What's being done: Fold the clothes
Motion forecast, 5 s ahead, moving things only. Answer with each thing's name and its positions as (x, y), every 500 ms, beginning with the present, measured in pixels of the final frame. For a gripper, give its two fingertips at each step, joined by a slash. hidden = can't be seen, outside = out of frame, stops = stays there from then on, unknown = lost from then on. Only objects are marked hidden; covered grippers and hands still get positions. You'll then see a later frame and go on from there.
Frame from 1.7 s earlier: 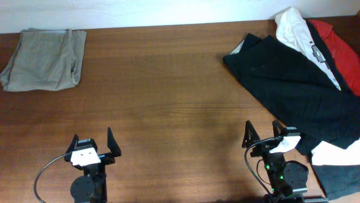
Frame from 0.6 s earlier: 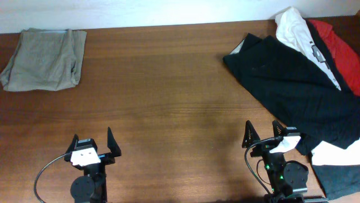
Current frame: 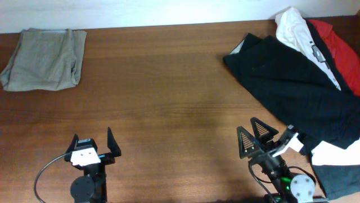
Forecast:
black shorts: (298, 93) (286, 92) (274, 91) (249, 93) (174, 109) (175, 109) (175, 109) (175, 110) (174, 111) (176, 112) (177, 113)
robot's left gripper: (78, 134)/(108, 128) (78, 134)/(108, 128) (78, 134)/(108, 128) (78, 134)/(108, 128) (78, 134)/(108, 128) (78, 134)/(108, 128) (78, 134)/(108, 128) (78, 134)/(108, 128) (78, 134)/(108, 128) (98, 123)/(129, 129) (119, 81)/(141, 83)
robot's right gripper: (239, 127)/(252, 119) (238, 57)/(265, 59) (230, 75)/(246, 71) (168, 71)/(168, 71) (179, 62)/(208, 58) (252, 102)/(277, 117) (235, 117)/(253, 126) (230, 120)/(241, 126) (243, 126)/(244, 126) (239, 107)/(262, 119) (256, 86)/(278, 98)

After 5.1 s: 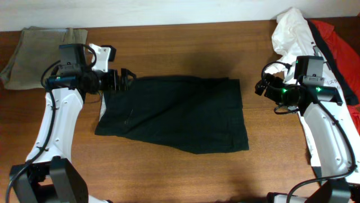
black shorts: (177, 113) (177, 113) (174, 113) (166, 112) (160, 111) (159, 111) (162, 111) (170, 112) (177, 113) (179, 113) (163, 109)
robot's left gripper: (112, 75)/(135, 76) (110, 83)/(130, 83) (119, 84)/(119, 84) (99, 83)/(99, 83) (85, 91)/(85, 91) (88, 99)/(96, 97) (116, 104)/(116, 104) (116, 103)/(116, 103) (119, 95)/(119, 95) (154, 105)/(154, 105) (123, 92)/(131, 92)
robot's right gripper: (257, 86)/(279, 99) (257, 86)/(280, 99) (257, 86)/(280, 99) (257, 86)/(280, 99) (257, 86)/(280, 99) (257, 86)/(280, 99) (235, 79)/(243, 84) (200, 109)/(200, 109) (239, 116)/(239, 116) (244, 111)/(244, 111) (223, 100)/(227, 102)

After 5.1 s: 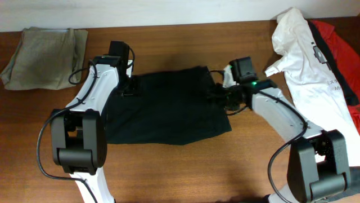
black shorts: (160, 108) (160, 108) (174, 110) (174, 110) (174, 110) (174, 110) (177, 112) (171, 111) (156, 108) (164, 107) (178, 107)
robot's left gripper: (118, 93)/(140, 92) (130, 93)/(130, 93) (119, 94)/(136, 93) (115, 94)/(140, 93) (115, 94)/(140, 92) (123, 94)/(123, 94) (122, 114)/(122, 114) (84, 119)/(105, 106) (113, 118)/(114, 117) (135, 80)/(135, 80) (177, 80)/(177, 80)
robot's right gripper: (203, 98)/(217, 102) (201, 113)/(201, 113) (245, 89)/(266, 107) (245, 90)/(267, 107) (245, 90)/(267, 107) (244, 106)/(244, 107) (248, 136)/(248, 136) (280, 81)/(307, 97) (288, 81)/(316, 97) stops

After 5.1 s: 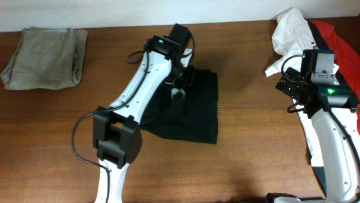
black shorts: (181, 107) (195, 108) (197, 111) (203, 115) (203, 116) (207, 120) (209, 122) (179, 99) (115, 57) (68, 44) (60, 48)
robot's left gripper: (184, 82)/(184, 82) (208, 97)/(220, 100) (206, 116)/(207, 116) (226, 86)/(227, 87) (228, 94)/(232, 95) (222, 136)/(226, 138) (159, 86)/(181, 86) (195, 113)/(195, 113) (83, 45)/(83, 45) (46, 39)/(46, 39) (14, 47)/(40, 46)

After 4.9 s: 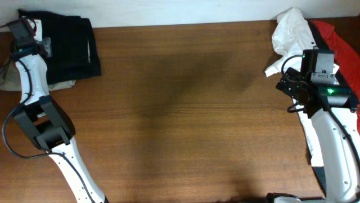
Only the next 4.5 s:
black shorts: (61, 47) (57, 51) (54, 55) stops
robot's left gripper: (25, 44)/(44, 44) (45, 61)/(45, 61) (43, 46)/(46, 45) (60, 52)/(76, 47) (48, 44)/(75, 35) (48, 44)/(75, 36) (48, 44)/(75, 36) (49, 44)/(77, 35) (116, 102)/(146, 113) (86, 132)/(116, 128)
robot's right gripper: (288, 81)/(316, 97) (288, 81)/(316, 97) (288, 81)/(316, 97) (288, 81)/(316, 97) (285, 88)/(315, 98) (263, 116)/(286, 121) (252, 121)/(280, 120) stops

